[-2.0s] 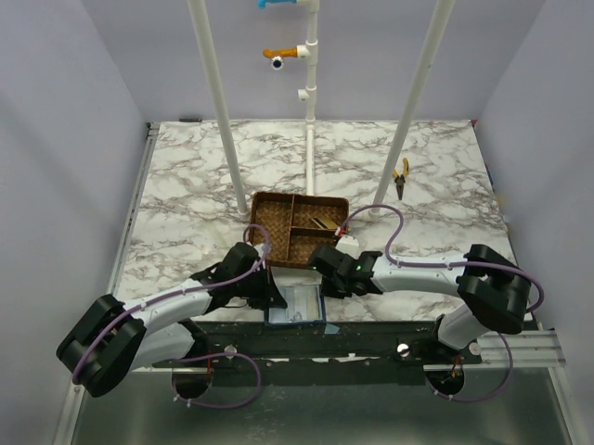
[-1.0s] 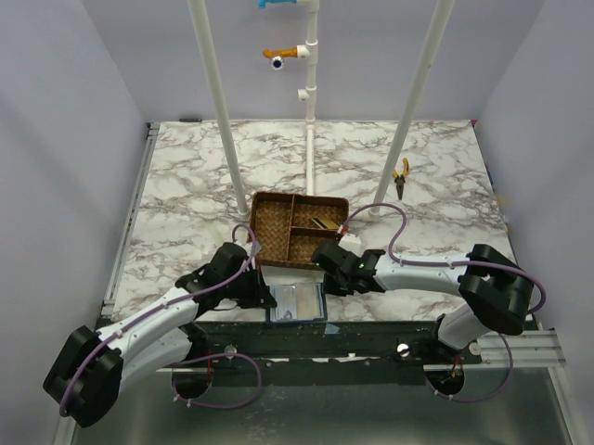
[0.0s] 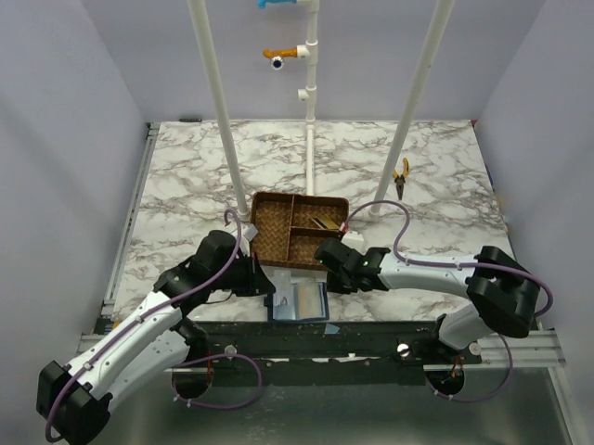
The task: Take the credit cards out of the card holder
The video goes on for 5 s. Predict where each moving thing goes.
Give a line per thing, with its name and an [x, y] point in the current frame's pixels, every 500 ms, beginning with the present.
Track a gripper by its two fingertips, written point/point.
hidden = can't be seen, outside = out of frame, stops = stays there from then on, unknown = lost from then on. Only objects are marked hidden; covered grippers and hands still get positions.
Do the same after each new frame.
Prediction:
silver credit card: [282, 287] [296, 266] [306, 251] [309, 252] stops
robot's left gripper: [275, 288]/[275, 288] [287, 263]/[287, 263] [301, 249]/[301, 249] [299, 243]/[307, 242] [285, 261]/[291, 261] [275, 296]/[275, 295] [275, 299]/[275, 299] [280, 296]/[280, 296] stops
robot's right gripper: [329, 287]/[329, 287] [330, 276]/[330, 276] [343, 272]/[343, 272] [343, 272]/[344, 272] [324, 272]/[345, 275] [313, 289]/[325, 290] [314, 295]/[319, 295] [318, 296]/[322, 297] [314, 298]/[318, 298] [315, 297]/[322, 298] [319, 297]/[328, 298]

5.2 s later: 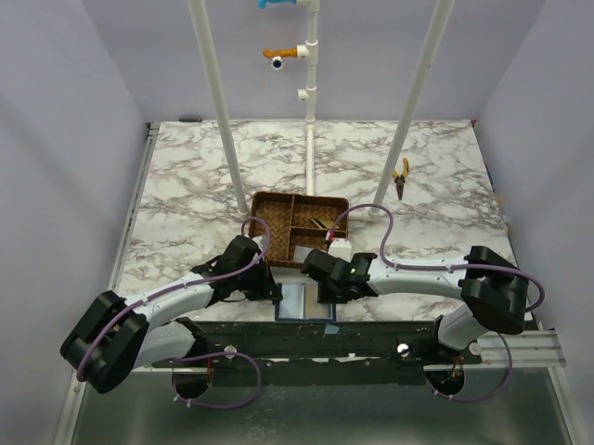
gold credit card: [316, 301] [314, 301] [314, 301] [314, 301] [314, 301] [312, 301] [306, 301] stops
robot's left gripper: [282, 295]/[282, 295] [282, 295]/[282, 295] [282, 295]/[282, 295] [282, 296]/[282, 296] [282, 296]/[282, 296] [282, 296]/[282, 296] [282, 296]/[282, 296] [275, 294]/[275, 294] [283, 295]/[284, 295] [288, 304]/[291, 304] [292, 303]/[296, 302]
robot's right gripper: [321, 299]/[327, 299] [317, 297]/[324, 297] [320, 299]/[330, 298] [316, 298]/[326, 298] [316, 300]/[326, 299] [316, 299]/[323, 299] [310, 300]/[314, 300] [306, 299]/[311, 299] [309, 300]/[312, 300] stops

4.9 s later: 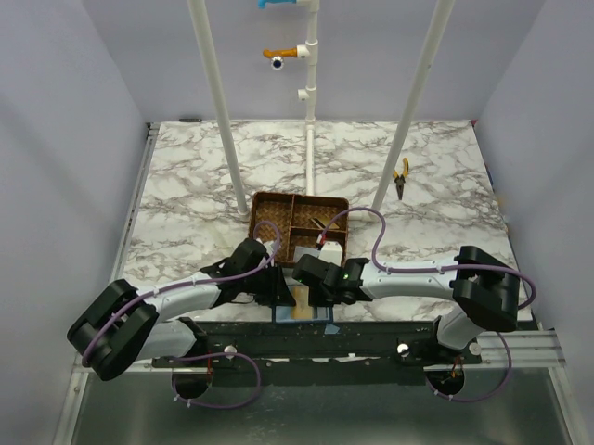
gold credit card: [302, 302] [301, 302] [301, 302] [301, 302] [293, 302] [284, 300] [280, 295] [276, 284] [271, 271] [270, 261] [268, 252]
robot's left gripper: [291, 303]/[295, 302] [293, 304]/[297, 303] [294, 305]/[294, 305] [292, 306]/[292, 306] [284, 305]/[284, 305] [277, 302]/[277, 302] [274, 299]/[274, 299] [269, 287]/[269, 287] [262, 272]/[262, 272] [260, 245]/[260, 245] [257, 228]/[270, 226]

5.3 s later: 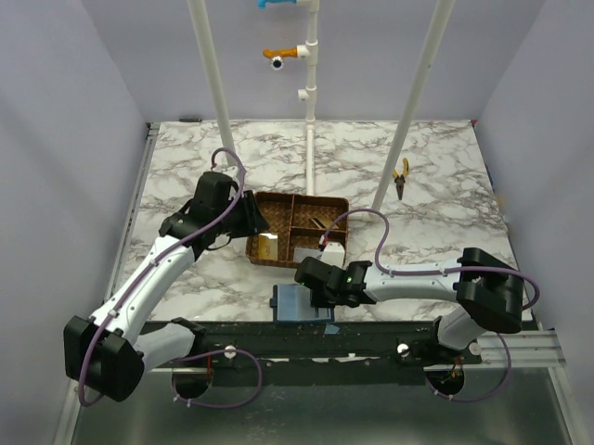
robot's left gripper: [258, 226]/[267, 225] [270, 267]/[270, 267] [289, 294]/[289, 294] [298, 302]/[298, 302] [298, 308]/[298, 308] [298, 308]/[298, 308] [297, 307]/[297, 307] [297, 307]/[297, 307] [298, 307]/[298, 307] [290, 304]/[290, 304] [276, 296]/[276, 296]
robot's right gripper: [314, 300]/[314, 300] [312, 299]/[312, 299] [310, 300]/[310, 300] [307, 301]/[307, 301] [305, 301]/[305, 301] [306, 301]/[306, 301] [310, 302]/[310, 302] [318, 304]/[318, 304] [317, 304]/[317, 304] [307, 299]/[307, 299] [292, 295]/[292, 295]

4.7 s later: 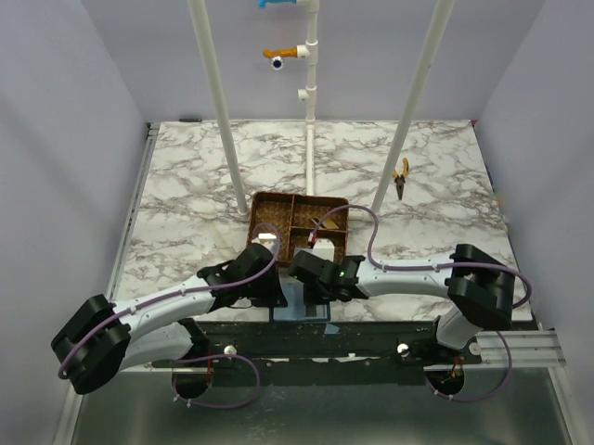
dark grey credit card: [311, 301] [307, 301] [306, 301] [304, 301] [304, 301] [304, 301] [304, 301] [301, 301] stops
robot's left gripper: [287, 303]/[287, 303] [270, 295]/[270, 295] [272, 298]/[272, 298] [282, 296]/[282, 296] [287, 299]/[287, 299] [289, 302]/[291, 301] stops
robot's right gripper: [306, 300]/[306, 300] [288, 299]/[288, 299] [284, 300]/[284, 300] [291, 291]/[291, 291] [317, 299]/[317, 299] [316, 299]/[317, 299] [315, 301]/[316, 301] [312, 301]/[312, 301] stops

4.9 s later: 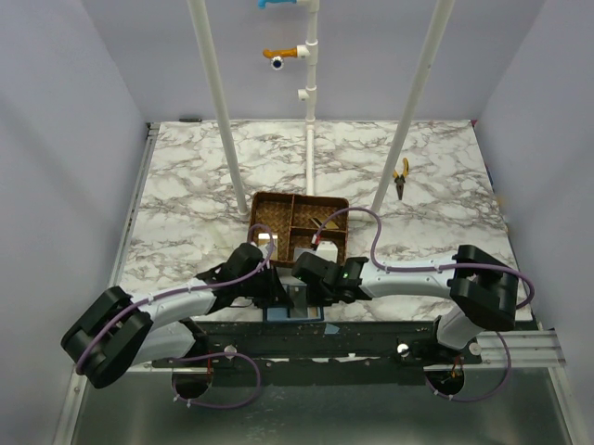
blue card holder: [292, 303] [290, 303] [290, 303] [292, 305] [294, 304] [294, 304] [295, 301] [291, 305] [294, 298] [296, 291] [296, 291]
dark grey credit card: [297, 301] [293, 301] [292, 301] [296, 303] [298, 301] [298, 301] [299, 298] [295, 301] [297, 293] [300, 286] [298, 286]
gold card with black stripe: [324, 223] [324, 223] [324, 223] [322, 224] [318, 223] [318, 222] [318, 222] [315, 216] stops
robot's left gripper: [292, 304]/[293, 304] [288, 302]/[288, 302] [287, 302]/[287, 302] [292, 305]/[292, 304] [293, 302]/[293, 302] [293, 302]/[293, 302] [293, 301]/[293, 301] [291, 299]/[291, 299] [294, 295]/[294, 295] [295, 287]/[295, 287] [294, 287]/[294, 287]
robot's right gripper: [309, 301]/[309, 301] [308, 301]/[308, 301] [308, 301]/[308, 301] [308, 296]/[314, 296] [309, 296]/[315, 297] [313, 297]/[319, 298] [307, 293]/[313, 294] [311, 276]/[317, 278] [311, 278]/[318, 281] [308, 280]/[315, 282] [312, 276]/[318, 278]

